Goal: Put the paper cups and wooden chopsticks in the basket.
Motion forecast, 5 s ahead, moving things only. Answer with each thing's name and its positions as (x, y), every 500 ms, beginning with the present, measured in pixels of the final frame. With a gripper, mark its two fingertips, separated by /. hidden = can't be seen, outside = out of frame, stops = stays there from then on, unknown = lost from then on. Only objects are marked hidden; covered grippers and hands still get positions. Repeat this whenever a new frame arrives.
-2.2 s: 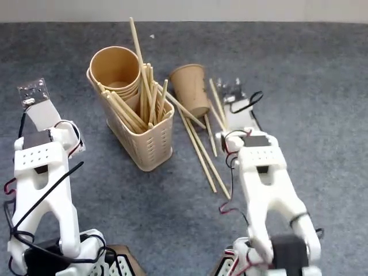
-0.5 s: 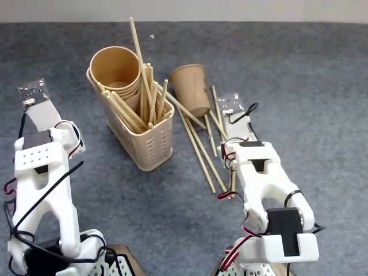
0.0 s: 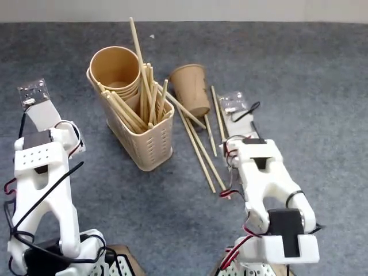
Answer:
brown paper cup: (190, 90) (190, 90) (190, 90) (190, 90) (190, 90) (190, 90) (190, 90) (191, 89) (208, 76) (211, 65) (204, 54)
wooden chopstick: (223, 129) (215, 49) (189, 83) (163, 117) (162, 118) (162, 119) (162, 119) (162, 119) (162, 119) hidden hidden
wooden chopstick: (197, 150) (197, 150) (197, 150) (197, 150) (197, 150) (197, 150) (197, 150) (198, 146) (213, 97) (195, 69) (155, 55)
wooden chopstick: (208, 156) (208, 156) (208, 156) (208, 156) (208, 156) (208, 156) hidden hidden (224, 89) (199, 77) (158, 57)
wooden chopstick: (175, 101) (175, 101) (175, 101) (175, 101) (175, 101) (175, 101) (175, 101) (178, 101) (220, 95) (248, 98) (266, 108)
wooden chopstick: (206, 116) (206, 116) hidden hidden hidden (206, 116) hidden (206, 116) (208, 109) (209, 108) (210, 112)
wooden chopstick: (143, 69) (143, 69) (143, 73) (142, 76) (143, 80) stops
right gripper: (225, 143)/(230, 142) (212, 60)/(218, 58) (173, 67)/(189, 58) (134, 74)/(160, 58) (179, 105)/(200, 95) (202, 137)/(221, 130) (198, 158)/(214, 152) (202, 159)/(209, 156) (220, 132)/(228, 129) (199, 97)/(208, 94) (152, 57)/(162, 54)

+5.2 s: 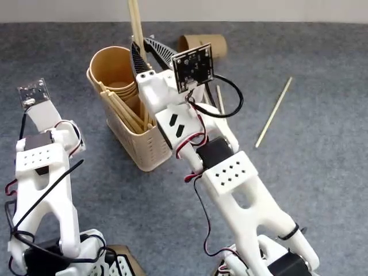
wooden chopstick: (139, 49) (142, 71) (144, 75) (143, 72) (142, 70) (141, 70) (125, 59) (125, 51) (116, 73) (103, 101) (101, 117)
wooden chopstick: (141, 49) hidden (167, 95) hidden hidden hidden hidden hidden hidden hidden (167, 95)
wooden chopstick: (143, 82) (141, 82) (141, 82) (141, 82) (140, 82) (136, 85) (126, 95) (122, 98) (122, 100) (121, 103) (131, 103)
stack of paper cups: (116, 79) (116, 79) (116, 79) (116, 79) (116, 79) (116, 79) (116, 79) (116, 79) (116, 80) (116, 80) (126, 76)
right gripper: (134, 41)/(144, 39) (132, 47)/(154, 38) (163, 57)/(187, 51) (154, 78)/(178, 69) (144, 90)/(169, 80) (129, 101)/(156, 90) (135, 110)/(145, 105) (135, 95)/(142, 92) (135, 97)/(146, 90) (136, 105)/(151, 94) (159, 102)/(176, 90)

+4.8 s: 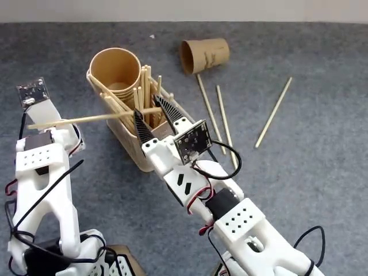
wooden chopstick: (95, 118) (104, 118) (102, 120) (131, 113) (156, 129) stops
wooden chopstick: (121, 104) (139, 104) (128, 113) (125, 116) stops
beige plastic basket: (134, 117) (143, 112) (134, 118) stops
stack of paper cups: (116, 81) (133, 73) (117, 81) stops
left gripper: (56, 144)/(61, 143) (56, 144)/(61, 143) (55, 136)/(59, 134) (52, 99)/(57, 98) (41, 100)/(46, 98) (22, 129)/(27, 127) (41, 143)/(45, 141) (41, 143)/(46, 141) (45, 143)/(50, 141) (50, 144)/(55, 143) (54, 145)/(59, 144)
right gripper: (136, 109)/(154, 95) (186, 94)/(200, 86) (212, 102)/(218, 101) (242, 154)/(247, 153) (253, 149)/(258, 148) (255, 126)/(264, 125) (233, 124)/(248, 121) (217, 129)/(236, 123) (219, 128)/(237, 124) (214, 130)/(232, 125) (209, 134)/(226, 128)

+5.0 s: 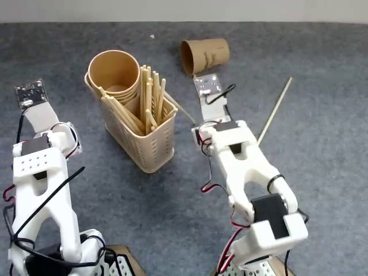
wooden chopstick: hidden hidden hidden hidden (240, 125) (249, 116) (259, 110) (261, 114) (261, 115) (261, 115) (258, 114)
wooden chopstick: (274, 112) (274, 112) (274, 112) (274, 112) (272, 112) (271, 112) (270, 112) (270, 112) hidden (285, 117) (275, 116)
right gripper: (208, 133)/(225, 127) (215, 132)/(232, 127) (221, 126)/(240, 123) (225, 122)/(244, 119) (234, 122)/(254, 119) (247, 116)/(266, 115) (259, 111)/(275, 113) (263, 113)/(280, 116) (269, 113)/(285, 117) (280, 114)/(294, 118) (267, 110)/(281, 113)

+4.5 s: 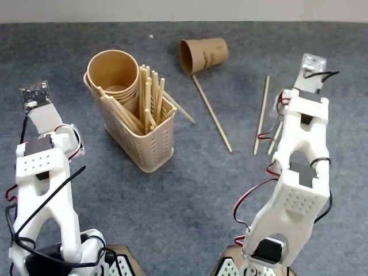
wooden chopstick: (261, 115) (258, 114) (256, 114) (262, 114) (253, 96) (176, 61) (138, 76) (135, 125) stops
wooden chopstick: (285, 117) (275, 116) (269, 115) (269, 115) (257, 98) (180, 62) (145, 74) (149, 118) stops
wooden chopstick: (212, 113) (212, 113) (212, 113) (212, 113) (212, 113) hidden hidden (212, 113) (212, 113) (212, 113) (195, 94)
right gripper: (281, 114)/(295, 118) (266, 110)/(280, 113) (256, 108)/(270, 110) (262, 110)/(271, 112) (253, 87)/(260, 87) (173, 50)/(181, 49) (131, 52)/(144, 46) (126, 82)/(147, 68) (161, 100)/(181, 90) (197, 118)/(215, 111) (190, 108)/(205, 103)

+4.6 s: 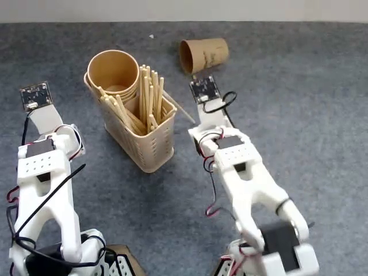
wooden chopstick: (212, 113) (191, 89) (169, 65) (147, 41) (122, 49) (131, 103) (133, 117) stops
right gripper: (204, 122)/(221, 116) (186, 104)/(200, 99) (169, 87)/(179, 83) (151, 70)/(158, 67) (122, 70)/(129, 67) (127, 77)/(146, 68) (147, 84)/(168, 74) (170, 90)/(190, 82) (194, 96)/(211, 90) (230, 93)/(247, 89) (244, 75)/(264, 76)

